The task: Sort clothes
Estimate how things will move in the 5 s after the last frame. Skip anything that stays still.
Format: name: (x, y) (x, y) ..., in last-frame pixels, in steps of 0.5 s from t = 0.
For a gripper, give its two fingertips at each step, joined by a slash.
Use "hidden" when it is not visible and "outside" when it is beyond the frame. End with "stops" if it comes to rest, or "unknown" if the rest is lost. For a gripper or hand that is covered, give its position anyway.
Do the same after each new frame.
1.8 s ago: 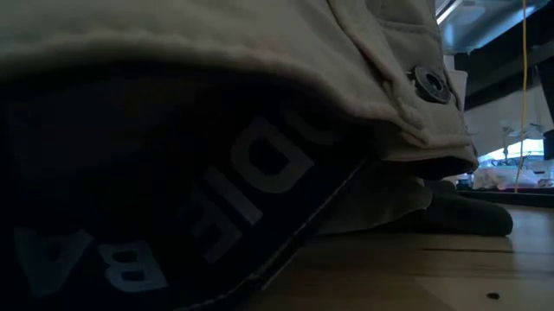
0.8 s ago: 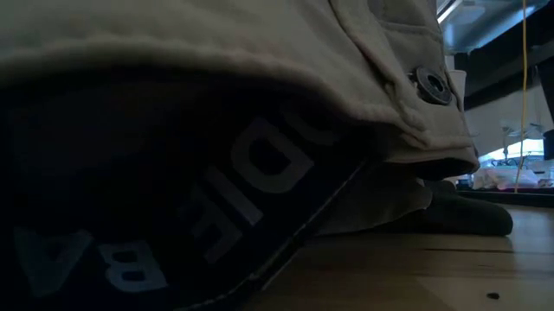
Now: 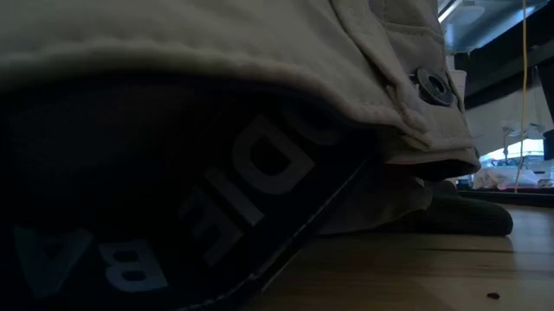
khaki shorts: (227, 132) (227, 133) (228, 134) (240, 145) (253, 153) (264, 155) (272, 155) (293, 155) (303, 148) (303, 137) (284, 107)

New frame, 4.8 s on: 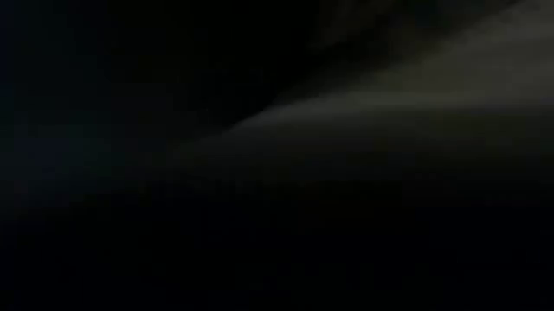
khaki shorts: (303, 130) (255, 73) (232, 17) (309, 15) (360, 40) (355, 78) (352, 86) (351, 86) (351, 86) (351, 86) hidden
dark green hoodie: hidden hidden (186, 164) (186, 164) (186, 164) (186, 164) (186, 164) (186, 164) (186, 164) (184, 164) (175, 161)
left gripper: outside outside (153, 43)/(180, 0) (155, 44)/(181, 0) (156, 44)/(182, 0) (156, 44)/(182, 0) (156, 45)/(182, 0) (157, 50)/(185, 15) (146, 63)/(175, 40) (120, 89)/(146, 81) (159, 99)/(182, 95)
right gripper: outside outside outside outside (346, 41)/(353, 43) (327, 67)/(342, 72) (316, 35)/(338, 41) outside (343, 34)/(366, 47) (384, 135)/(413, 147) (313, 87)/(328, 103)

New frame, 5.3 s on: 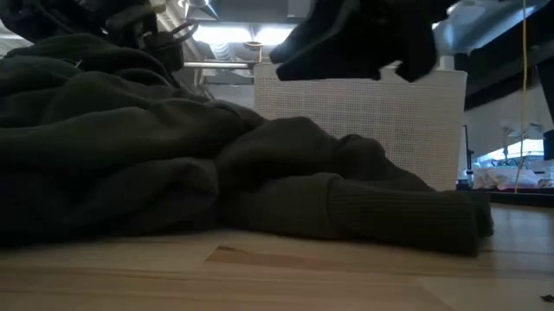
dark green hoodie: (169, 160) (167, 161) (164, 162) (177, 160) (190, 157) (221, 146) (272, 124) (345, 88) (363, 105) (365, 109) (365, 109)
left gripper: (182, 105)/(203, 104) (179, 111)/(203, 104) (160, 117)/(182, 117) outside outside outside outside (151, 39)/(173, 0) (151, 39)/(174, 0) (151, 42)/(176, 0) (152, 48)/(186, 0)
right gripper: (270, 58)/(278, 76) (238, 102)/(248, 114) (223, 160)/(238, 166) (255, 129)/(269, 135) (286, 99)/(299, 103) outside outside outside (333, 56)/(346, 59) (324, 44)/(344, 47) outside

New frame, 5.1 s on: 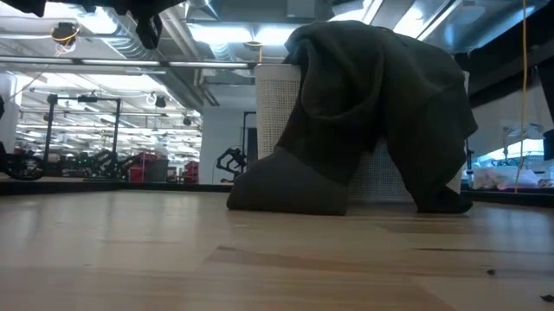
dark green hoodie: (365, 109) (365, 109) (365, 109) (329, 94) (320, 98) (319, 107) (319, 112) stops
right gripper: outside (454, 73)/(463, 105) (427, 143)/(435, 165) (340, 63)/(349, 72) (336, 58)/(346, 63) (356, 81)/(368, 86) (378, 98)/(388, 105) (405, 107)/(406, 118) (431, 116)/(423, 132) (419, 151)/(413, 170) (369, 170)/(369, 191)

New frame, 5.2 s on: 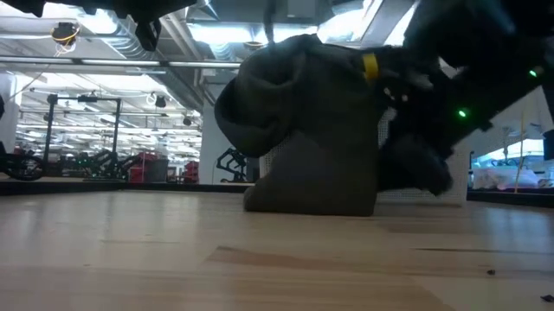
dark green hoodie: (320, 112) (317, 98) (316, 76) (329, 74) (339, 78) (335, 75) (333, 80) (333, 83) (335, 79) (342, 75) (361, 72)
right gripper: (346, 168)/(348, 190) (297, 95)/(302, 101) (292, 27)/(300, 29) (334, 49)/(344, 51) (361, 72)/(373, 74) (359, 16)/(369, 17) (302, 4)/(313, 14) (274, 34)/(283, 45) (274, 33)/(281, 40) (290, 19)/(297, 23) (345, 16)/(354, 17)

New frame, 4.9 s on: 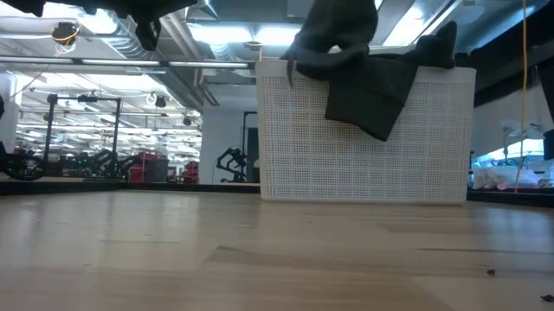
dark green hoodie: (359, 69) (366, 83) stops
left gripper: (152, 51)/(197, 2) (152, 51)/(197, 2) (152, 51)/(197, 2) (152, 48)/(192, 1) (153, 52)/(190, 5) (155, 61)/(193, 16) (156, 74)/(195, 36) (124, 112)/(168, 75) (111, 111)/(151, 71) stops
right gripper: (342, 0)/(351, 0) (355, 82)/(368, 85) (354, 47)/(365, 51) outside (446, 24)/(457, 45) (449, 39)/(464, 76) (430, 53)/(464, 94) (431, 75)/(467, 105) (433, 86)/(468, 111) (435, 92)/(468, 114) (435, 95)/(468, 115)

